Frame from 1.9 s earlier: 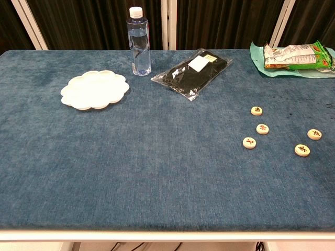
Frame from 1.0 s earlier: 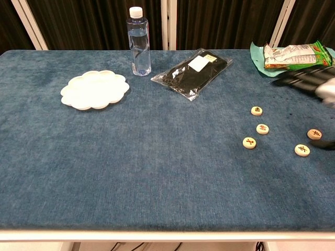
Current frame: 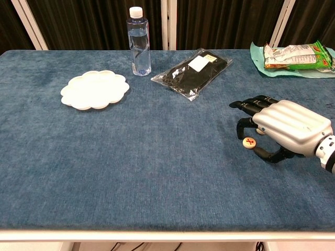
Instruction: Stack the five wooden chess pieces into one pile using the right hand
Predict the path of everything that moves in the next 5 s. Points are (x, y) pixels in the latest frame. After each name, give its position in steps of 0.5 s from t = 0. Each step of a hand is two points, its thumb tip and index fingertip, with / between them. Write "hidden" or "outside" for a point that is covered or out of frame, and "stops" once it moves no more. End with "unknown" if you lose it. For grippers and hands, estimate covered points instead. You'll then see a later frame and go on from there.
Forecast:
wooden chess piece with red character: (249, 143) (255, 137) (267, 125) stops
wooden chess piece with black character: hidden (302, 151) (302, 151) (302, 151) (302, 151) (302, 151) (302, 151) (302, 151) (303, 150) (286, 123) (271, 122)
right robot hand: (254, 149)/(241, 138) (259, 144)/(250, 132) (271, 132)/(261, 120) (271, 132)/(261, 120) (271, 133)/(255, 113) (291, 140)/(272, 114) (311, 153)/(291, 128) (312, 159)/(296, 141) (308, 157)/(299, 143) (291, 129)/(281, 117) (276, 127)/(266, 115)

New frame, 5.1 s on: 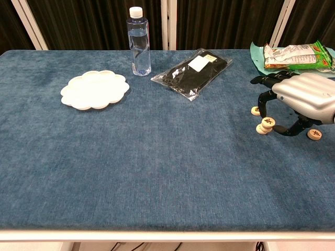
wooden chess piece with black character: (314, 134) (314, 134) (314, 134) (314, 134) (314, 134) (314, 134) (314, 134) (314, 134) (313, 133) (311, 130) (293, 116)
right robot hand: (274, 128)/(263, 117) (275, 129)/(265, 117) (274, 128)/(262, 115) (279, 128)/(257, 100) (276, 132)/(247, 84) (275, 130)/(246, 83) (278, 128)/(249, 79) (308, 136)/(283, 95) (317, 139)/(302, 119) (315, 136)/(307, 125) (298, 122)/(289, 110)

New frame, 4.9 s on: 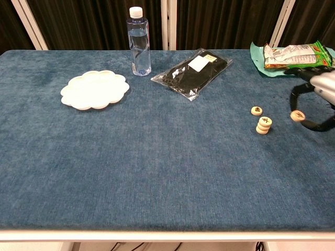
wooden chess piece with black character: (297, 116) (276, 114) (268, 115) (267, 117) stops
right robot hand: (302, 122)/(294, 110) (281, 120)/(271, 108) (274, 120)/(264, 109) (272, 123)/(262, 112) (272, 123)/(259, 110) (275, 113)/(259, 102) (282, 100)/(258, 109) (284, 102)/(260, 113) (285, 93)/(261, 92) (284, 99)/(261, 84) (276, 110)/(255, 93)

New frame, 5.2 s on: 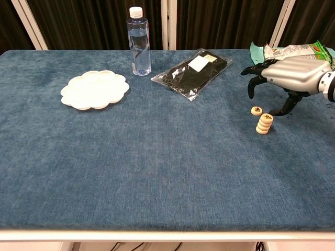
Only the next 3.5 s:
wooden chess piece with dark red character: (256, 111) (256, 111) (257, 109) (262, 104) (273, 107) (271, 115) (268, 115) (267, 115)
right robot hand: (270, 112)/(251, 98) (261, 114)/(249, 104) (262, 113)/(253, 104) (266, 108)/(258, 98) (280, 112)/(269, 101) (276, 120)/(266, 109) (274, 119)/(263, 109) (276, 120)/(262, 108)

